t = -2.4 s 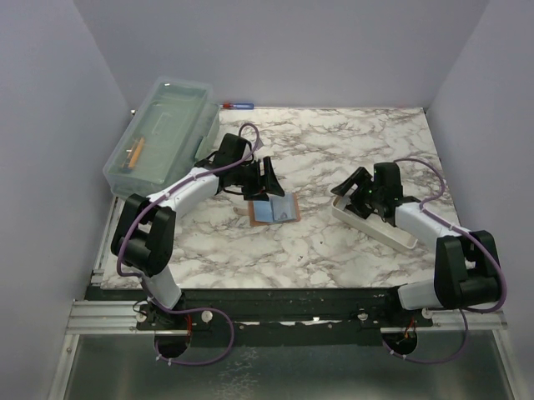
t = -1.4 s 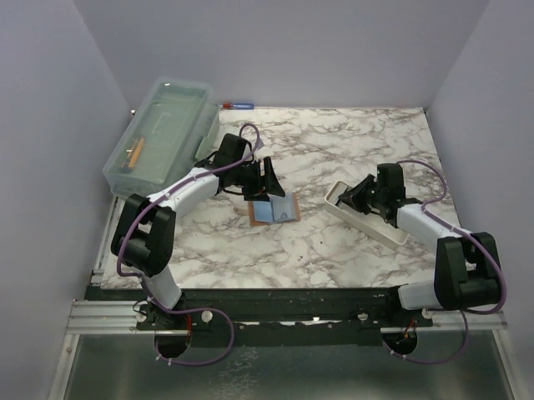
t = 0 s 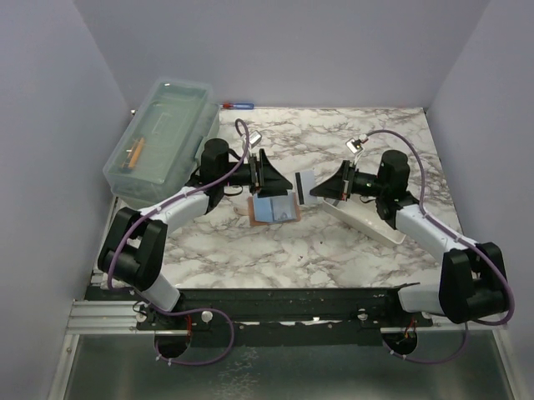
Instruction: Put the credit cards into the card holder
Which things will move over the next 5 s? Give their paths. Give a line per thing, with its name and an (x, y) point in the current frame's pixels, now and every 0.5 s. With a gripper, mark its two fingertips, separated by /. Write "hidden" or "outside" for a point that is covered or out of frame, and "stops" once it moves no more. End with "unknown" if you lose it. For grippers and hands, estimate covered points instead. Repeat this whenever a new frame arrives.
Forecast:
grey card with black stripe: (305, 188) (299, 187) (293, 188) (274, 199) (267, 212) stops
robot's left gripper: (287, 191)/(292, 184) (289, 188)/(291, 184) (288, 187)/(289, 187) (268, 195)/(268, 195) (262, 212)/(262, 212) stops
robot's right gripper: (311, 191)/(311, 191) (303, 192)/(303, 192) (299, 193)/(299, 193) (291, 189)/(294, 190) (284, 203)/(284, 203) stops

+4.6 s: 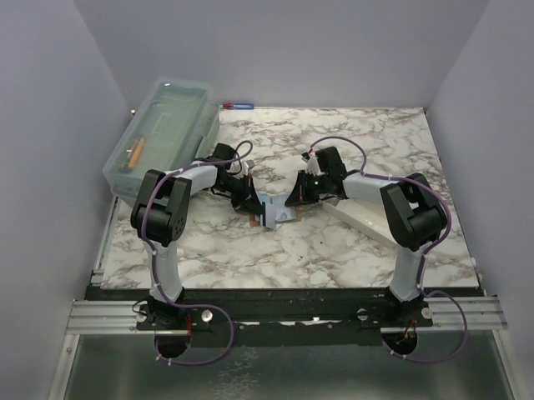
grey card with black stripe: (269, 215) (270, 213) (271, 210) (272, 208) (273, 207) (274, 207) (278, 207) (281, 207) stops
robot's left gripper: (265, 213)/(265, 213) (266, 211)/(266, 211) (266, 207)/(266, 206) (266, 206)/(266, 206) (266, 204)/(266, 204) (267, 205)/(267, 205) (269, 206)/(270, 206) (274, 207)/(276, 206) (271, 208)/(278, 204) (273, 207)/(284, 203) (268, 207)/(287, 201)

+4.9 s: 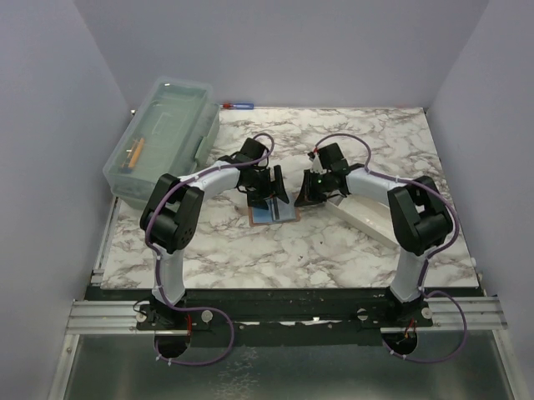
black card: hidden (338, 199) (338, 199) (337, 199) (334, 195) (331, 191) (324, 181) (306, 175) (277, 202) (275, 209) (277, 210)
white rectangular tray: (368, 214) (368, 214) (367, 214) (366, 214) (361, 210) (355, 206) stops
robot's left gripper: (268, 207)/(288, 201) (265, 194)/(286, 191) (258, 197)/(280, 196) (259, 193)/(281, 192) (259, 193)/(281, 192) (259, 193)/(281, 192) (258, 193)/(280, 192) (245, 212)/(264, 209) (241, 216)/(250, 215) (238, 216)/(252, 214) (238, 211)/(258, 208)
robot's right gripper: (296, 204)/(296, 204) (316, 185)/(326, 188) (328, 185)/(344, 198) (327, 184)/(341, 198) (329, 185)/(334, 192) (331, 189)/(332, 190) (336, 191)/(336, 191) (304, 178)/(304, 178) (284, 202)/(284, 202) (281, 209)/(281, 209) (283, 210)/(283, 210)

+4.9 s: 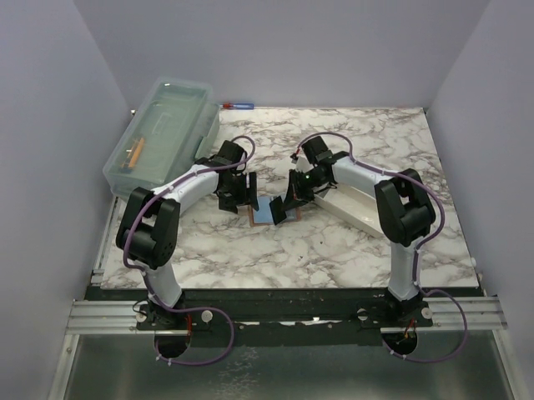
white rectangular tray: (354, 205) (354, 205) (352, 205) (352, 205) (352, 205) (352, 205) (353, 205) (356, 205) (359, 204) (365, 201) (370, 197)
robot's left gripper: (238, 211)/(258, 208) (242, 212)/(256, 210) (242, 212)/(249, 211) (242, 212)/(249, 212) (243, 213)/(249, 212) (243, 213)/(249, 212) (245, 214)/(250, 214) (246, 216)/(253, 216) (247, 216)/(257, 215) (244, 213)/(263, 211) (256, 217)/(265, 215)
robot's right gripper: (282, 210)/(282, 210) (282, 211)/(282, 211) (279, 208)/(279, 208) (278, 207)/(278, 207) (273, 210)/(274, 210) (275, 210)/(278, 210) (262, 209)/(269, 211) (276, 206)/(289, 207) (304, 202)/(320, 204) (316, 197)/(334, 199) (277, 201)/(277, 201)

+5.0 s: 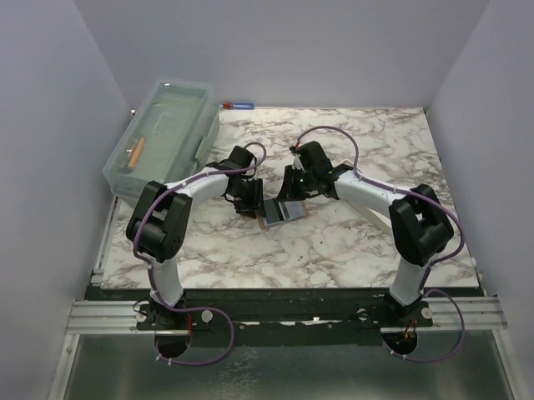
brown card holder: (281, 210) (281, 210) (281, 210) (281, 210) (281, 211) (281, 211) (281, 212) (281, 211) (280, 210) (276, 208) (269, 207)
robot's left gripper: (256, 216)/(265, 214) (255, 218)/(263, 217) (255, 218)/(260, 217) (255, 218)/(260, 217) (255, 218)/(260, 217) (255, 218)/(259, 217) (245, 217)/(258, 215) (228, 215)/(247, 212) (239, 220)/(243, 219) stops
robot's right gripper: (278, 200)/(279, 200) (274, 208)/(274, 208) (281, 208)/(281, 208) (283, 209)/(283, 209) (282, 211)/(282, 211) (274, 212)/(276, 213) (275, 212)/(278, 213) (288, 201)/(304, 203) (290, 208)/(308, 212) (284, 206)/(298, 211) (257, 200)/(265, 205)

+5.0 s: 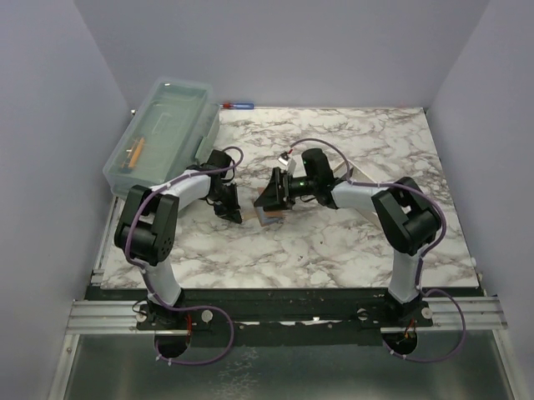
brown card holder: (269, 207) (268, 207) (268, 207) (269, 207) (269, 207) (269, 207) (269, 207) (268, 207) (262, 211) (258, 214) (258, 214)
robot's left gripper: (240, 221)/(242, 221) (239, 220)/(240, 220) (230, 222)/(242, 217) (240, 209)/(246, 207) (242, 211)/(246, 209) (238, 214)/(243, 211) (241, 212)/(243, 211) (243, 212)/(243, 212) (244, 211)/(244, 211) (246, 209)/(246, 209) (253, 210)/(253, 210)
robot's right gripper: (256, 203)/(264, 208) (263, 202)/(271, 203) (257, 219)/(263, 221) (259, 216)/(264, 217) (260, 216)/(264, 216) (260, 216)/(264, 217) (260, 216)/(264, 217) (266, 204)/(271, 204) (261, 212)/(263, 212) stops

